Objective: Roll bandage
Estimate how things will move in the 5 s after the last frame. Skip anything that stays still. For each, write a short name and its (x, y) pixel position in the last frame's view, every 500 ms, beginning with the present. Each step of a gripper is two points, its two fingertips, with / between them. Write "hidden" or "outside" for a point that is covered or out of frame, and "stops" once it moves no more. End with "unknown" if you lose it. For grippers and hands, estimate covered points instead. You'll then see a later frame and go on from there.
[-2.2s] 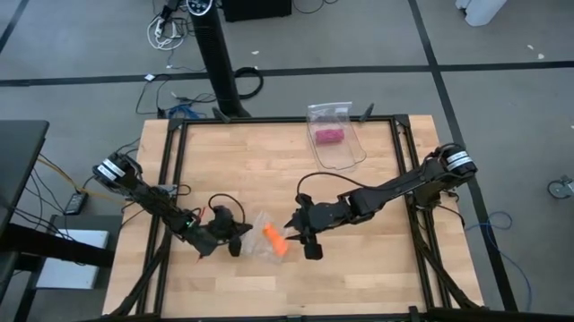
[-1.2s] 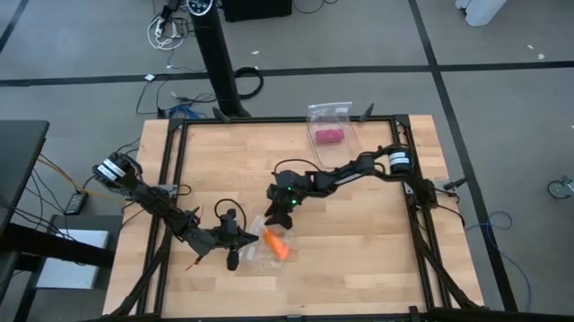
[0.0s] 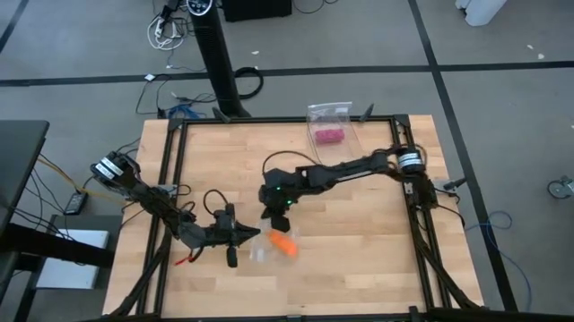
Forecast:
clear zip bag with orange bandage roll: (275, 243) (283, 225) (285, 214) (286, 215) (286, 221) (285, 218) (284, 218) (283, 223) (279, 229) (276, 230) (274, 231)
robot's left gripper: (260, 232)/(260, 232) (258, 224)/(259, 231) (256, 216)/(259, 228) (257, 211)/(260, 224) (264, 218)/(261, 234) (268, 221)/(266, 237) (265, 218)/(264, 230) (266, 220)/(266, 220) (271, 227)/(271, 227) stops
robot's right gripper: (262, 220)/(262, 220) (278, 209)/(278, 209) (285, 208)/(285, 208) (296, 204)/(296, 204) (300, 207)/(300, 207) (300, 207)/(300, 207) (300, 208)/(300, 208) (303, 211)/(303, 209) (307, 223)/(309, 213) (277, 231)/(277, 222) (272, 231)/(272, 225)

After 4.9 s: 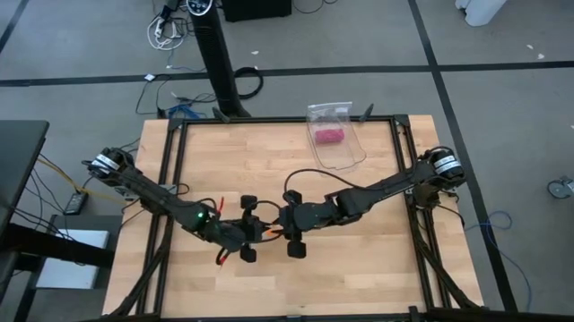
robot's right gripper: (273, 232)/(272, 225) (273, 225)/(273, 223) (278, 225)/(278, 224) (282, 225)/(282, 223) (289, 223)/(289, 220) (294, 222)/(294, 217) (289, 227)/(288, 219) (289, 224)/(288, 221) (291, 223)/(291, 220) (289, 228)/(289, 220) (288, 222)/(288, 221)

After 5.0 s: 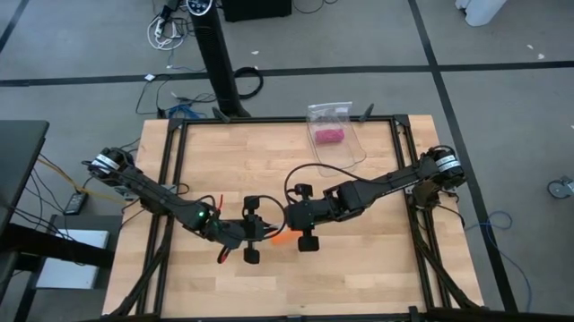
clear zip bag with orange bandage roll: (283, 233) (284, 233) (285, 233) (286, 233) (288, 235) (287, 236) (283, 238) (291, 226) hidden hidden (334, 143)
robot's right gripper: (288, 222)/(288, 221) (295, 225)/(295, 224) (307, 225)/(307, 224) (316, 230)/(316, 228) (321, 234)/(321, 229) (307, 244)/(306, 227) (296, 240)/(296, 228) (304, 218)/(304, 218) (328, 159)/(328, 159) (327, 122)/(327, 122) (329, 124)/(329, 124)

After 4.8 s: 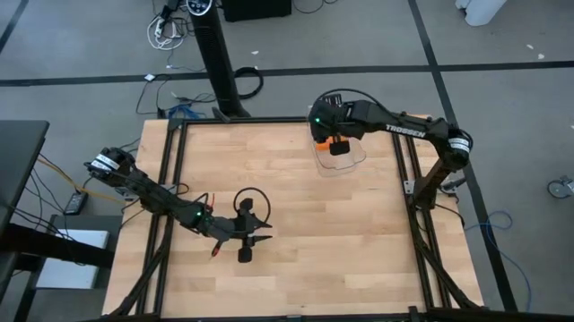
robot's left gripper: (272, 227)/(272, 236) (273, 224)/(273, 234) (274, 221)/(274, 231) (274, 220)/(275, 229) (275, 219)/(276, 228) (277, 214)/(278, 223) (275, 226)/(275, 227) (259, 215)/(259, 215) (235, 196)/(235, 196) (225, 188)/(225, 188) (225, 180)/(225, 180)
robot's right gripper: (328, 124)/(328, 124) (335, 121)/(335, 121) (337, 116)/(337, 116) (340, 115)/(340, 115) (333, 123)/(333, 123) (331, 120)/(332, 116) (326, 144)/(326, 143) (312, 168)/(312, 168) (331, 173)/(331, 173) (351, 171)/(351, 171) (360, 172)/(360, 172)

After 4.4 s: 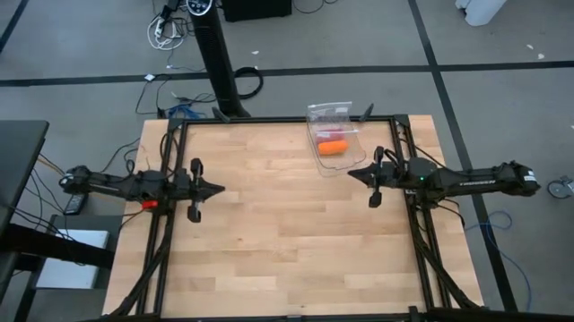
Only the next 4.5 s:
robot's left gripper: (225, 190)/(225, 190) (225, 182)/(225, 182) (225, 179)/(225, 179) (226, 176)/(226, 176) (226, 177)/(226, 177) (225, 175)/(225, 175) stops
robot's right gripper: (348, 172)/(348, 172) (361, 170)/(361, 170) (358, 174)/(358, 174) (357, 168)/(358, 168) (361, 167)/(361, 167) (363, 160)/(363, 159) stops

